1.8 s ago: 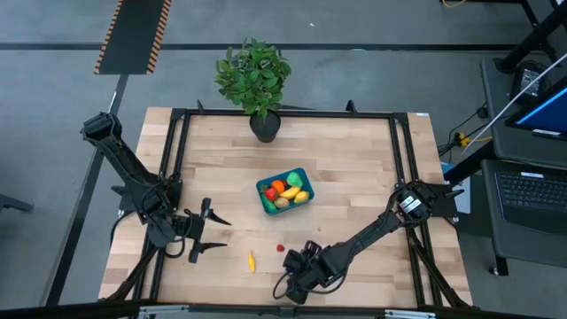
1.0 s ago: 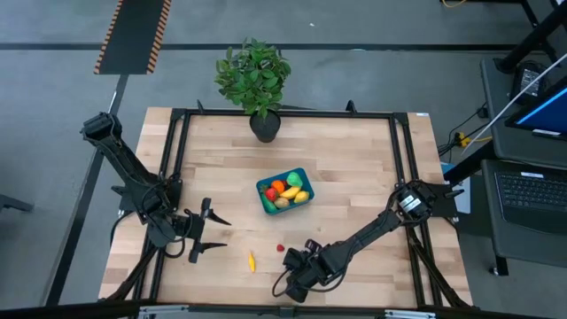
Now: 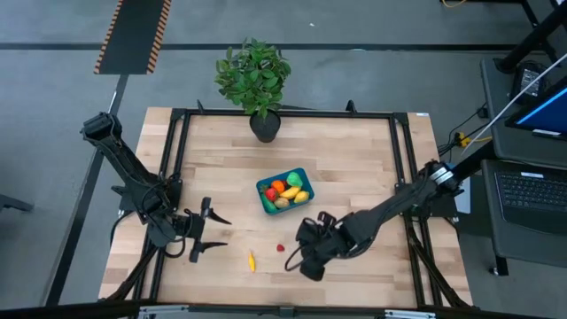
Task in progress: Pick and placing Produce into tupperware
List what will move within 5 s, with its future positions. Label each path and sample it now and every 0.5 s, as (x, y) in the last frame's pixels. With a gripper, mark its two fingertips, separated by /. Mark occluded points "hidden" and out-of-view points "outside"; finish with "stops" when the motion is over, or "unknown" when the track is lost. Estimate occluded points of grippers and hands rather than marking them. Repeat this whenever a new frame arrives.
purple toy eggplant: hidden hidden (308, 236) (306, 237) (307, 225) (305, 204) (299, 191) (295, 189) (288, 188) (287, 191) hidden
robot's right gripper: (304, 252)/(308, 242) (311, 229)/(314, 220) (309, 235)/(313, 226) (295, 244)/(298, 235) (305, 229)/(308, 220) (302, 201)/(306, 193) (292, 192)/(295, 184) (294, 194)/(296, 186) (288, 194)/(289, 186) (286, 198)/(288, 189) (282, 199)/(284, 188)

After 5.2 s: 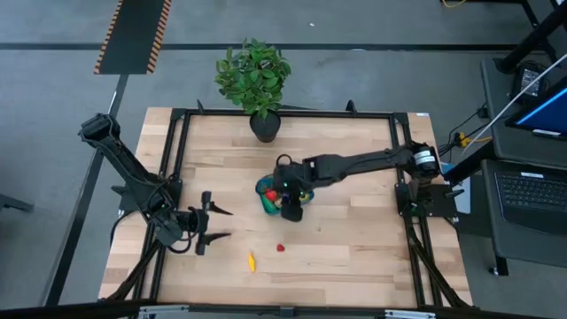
robot's right gripper: (282, 204)/(284, 193) (280, 239)/(282, 226) (280, 247)/(282, 234) (281, 248)/(283, 235) (280, 251)/(282, 238) (278, 257)/(280, 246) (279, 257)/(281, 246) (280, 255)/(281, 248) (280, 252)/(281, 245) (278, 244)/(279, 237) (292, 223)/(293, 216)

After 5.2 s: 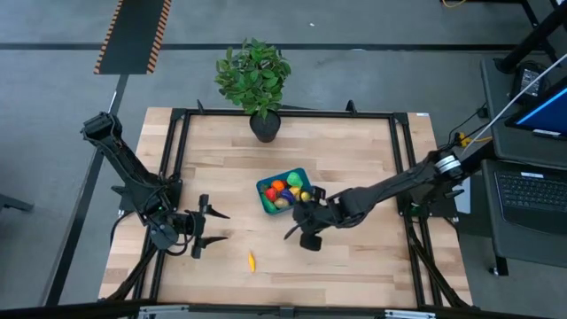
small red strawberry: hidden (306, 214) (307, 211) (307, 197) (305, 191) (303, 194) (300, 197) stops
robot's left gripper: (230, 219)/(228, 237) (232, 215)/(230, 233) (234, 211)/(233, 229) (234, 211)/(233, 229) (233, 211)/(233, 229) (233, 211)/(232, 229) (233, 211)/(232, 228) (233, 210)/(232, 228) (233, 211)/(233, 229) (241, 225)/(236, 242) (252, 238)/(244, 254)
robot's right gripper: (298, 222)/(299, 215) (302, 219)/(303, 213) (306, 216)/(306, 210) (305, 197)/(306, 191) (303, 194)/(305, 189) (303, 197)/(305, 191) (302, 200)/(304, 195) (302, 203)/(304, 193) (306, 198)/(311, 187) (306, 229)/(309, 217) (318, 240)/(322, 226)

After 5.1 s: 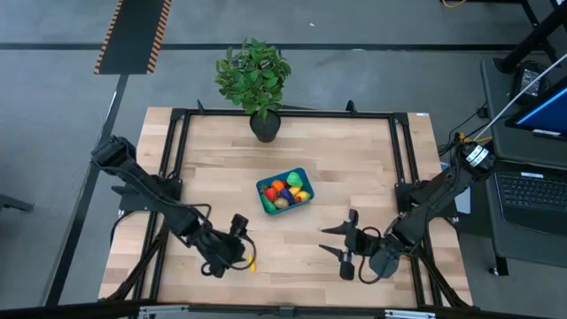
slender yellow toy vegetable: (252, 262) hidden hidden hidden hidden hidden (252, 252) (242, 236) (236, 220) (241, 203) (247, 201)
robot's left gripper: (253, 242)/(245, 258) (255, 250)/(245, 263) (254, 254)/(244, 265) (253, 256)/(243, 267) (247, 263)/(246, 265) (248, 264)/(248, 265) (254, 247)/(254, 248) (242, 235)/(242, 236) (240, 221)/(240, 222) (242, 203)/(242, 204) (249, 201)/(249, 201)

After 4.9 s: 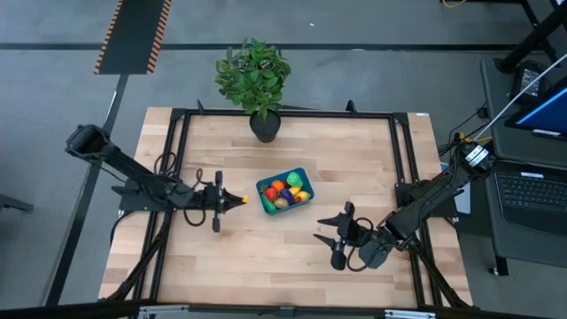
slender yellow toy vegetable: (244, 200) (260, 204) (270, 207) stops
robot's left gripper: (247, 202)/(247, 202) (259, 205)/(259, 205) (269, 207)/(269, 207) (273, 203)/(272, 204) (274, 203)/(272, 209) (258, 219)/(254, 227) (227, 235)/(223, 242) (216, 218)/(214, 222) (218, 207)/(218, 208) (224, 206)/(224, 206) (223, 209)/(222, 212)
robot's right gripper: (314, 235)/(318, 223) (315, 238)/(318, 225) (315, 241)/(317, 228) (315, 241)/(318, 228) (315, 241)/(318, 228) (313, 250)/(313, 236) (310, 253)/(308, 239) (330, 229)/(329, 219) (342, 210)/(341, 202) (341, 211)/(340, 203) (345, 209)/(344, 201)

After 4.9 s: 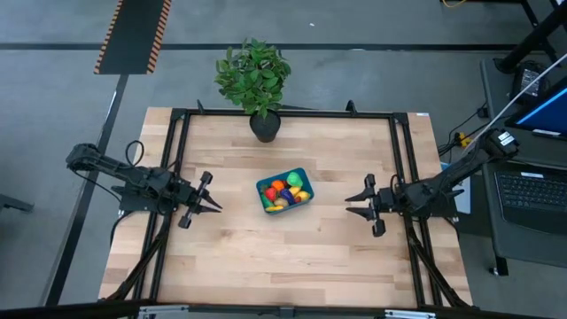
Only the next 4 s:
robot's right gripper: (346, 210)/(345, 202) (345, 209)/(344, 201) (345, 209)/(344, 201) (353, 189)/(353, 181) (363, 191)/(361, 183) (358, 194)/(356, 186) stops

